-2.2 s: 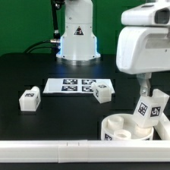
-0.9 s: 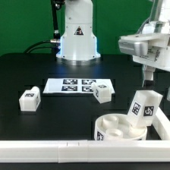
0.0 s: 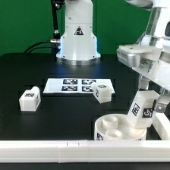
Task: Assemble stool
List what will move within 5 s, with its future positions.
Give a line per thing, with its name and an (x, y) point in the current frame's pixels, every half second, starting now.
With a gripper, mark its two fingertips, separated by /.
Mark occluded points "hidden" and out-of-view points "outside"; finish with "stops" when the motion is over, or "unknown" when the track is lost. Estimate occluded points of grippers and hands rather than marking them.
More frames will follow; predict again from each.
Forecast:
round white stool seat: (120, 131) (119, 130) (118, 127) (124, 124) (127, 124) (130, 124) (133, 124) (135, 127) (137, 130) stops
white tagged stool leg: (144, 110) (141, 109) (142, 108) (145, 108) (140, 108) (133, 109) (126, 109) (126, 112) (129, 116) stops
gripper: (157, 109)/(143, 98) (153, 109)/(145, 101) (150, 108)/(153, 104) (146, 110)/(158, 108) (132, 115)/(150, 115) (130, 114)/(149, 118) (114, 112)/(132, 117) (109, 109)/(122, 116) (120, 111)/(127, 117) (117, 109)/(132, 120) (115, 91)/(147, 97)

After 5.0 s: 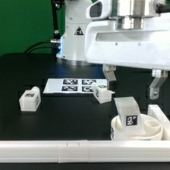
round white stool seat: (137, 130) (137, 130) (137, 130) (137, 130) (137, 130) (137, 130) (137, 130) (134, 131) (131, 131) (127, 131) (118, 129)
white tagged stool leg: (129, 117) (129, 117) (129, 117) (129, 117) (129, 117) (129, 117) (129, 117) (128, 117) (126, 116) stops
gripper: (115, 91)/(147, 97) (113, 93)/(152, 96) (114, 97)/(150, 97) (120, 96)/(152, 93) (126, 100)/(141, 91) (132, 110)/(129, 96) (130, 117)/(125, 102) (123, 112)/(127, 106) (115, 108)/(130, 106) (118, 106)/(136, 109) (119, 106)/(136, 112)

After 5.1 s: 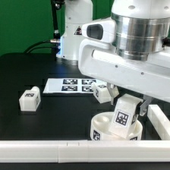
round white stool seat: (116, 129) (129, 128) (136, 128) (136, 127) (136, 130) stops
white tagged stool leg: (125, 117) (137, 118) (147, 119) (154, 119) (154, 120) stops
gripper: (119, 106)/(136, 112) (139, 108)/(146, 117) (155, 109)/(153, 118) (162, 110)/(159, 117) (164, 110)/(160, 119) (155, 96)/outside (145, 100)/outside (140, 102)/outside (145, 101)/outside (154, 112)/(166, 104) (147, 116)/(158, 109)

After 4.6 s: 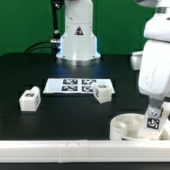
white tagged stool leg: (154, 120) (152, 121) (151, 121) (146, 121) (135, 120) (124, 118) (121, 116) (118, 114) stops
gripper: (156, 115)/(165, 107) (147, 116)/(157, 109) (146, 113)/(159, 111) (134, 112)/(154, 114) (129, 112)/(148, 116) (119, 108)/(133, 115) (116, 105)/(121, 112) (118, 102)/(118, 114) (113, 82)/(115, 92) (112, 85)/(116, 95) (117, 79)/(131, 88)

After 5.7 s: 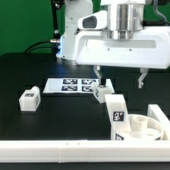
white tagged stool leg: (102, 92) (102, 92) (102, 92) (102, 92) (102, 92) (102, 92) (102, 92) (102, 92) (101, 87) (101, 72) (127, 68)
gripper: (106, 86)/(135, 89) (103, 87)/(132, 87) (100, 88)/(125, 87) (98, 86)/(122, 85) (95, 87)/(119, 86) (91, 89)/(114, 88) (89, 90)/(112, 90) (88, 93)/(111, 94) (93, 93)/(104, 94) (95, 71)/(108, 71) (121, 68)/(136, 67)

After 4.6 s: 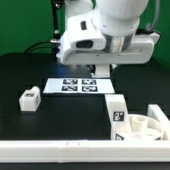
white tagged stool leg: (101, 69) (134, 67) (136, 75) (135, 76) (150, 88) (148, 90) (146, 91) (143, 98) (155, 100) (151, 104) (149, 108)
gripper: (94, 72)/(107, 72) (125, 67)/(141, 66) (128, 71)/(145, 70) (125, 69)/(143, 68) (139, 79)/(159, 78) (129, 79)/(149, 77) (129, 81)/(149, 79) (132, 91)/(151, 88) (144, 94)/(163, 91) (139, 98)/(158, 95) (139, 101)/(158, 99)

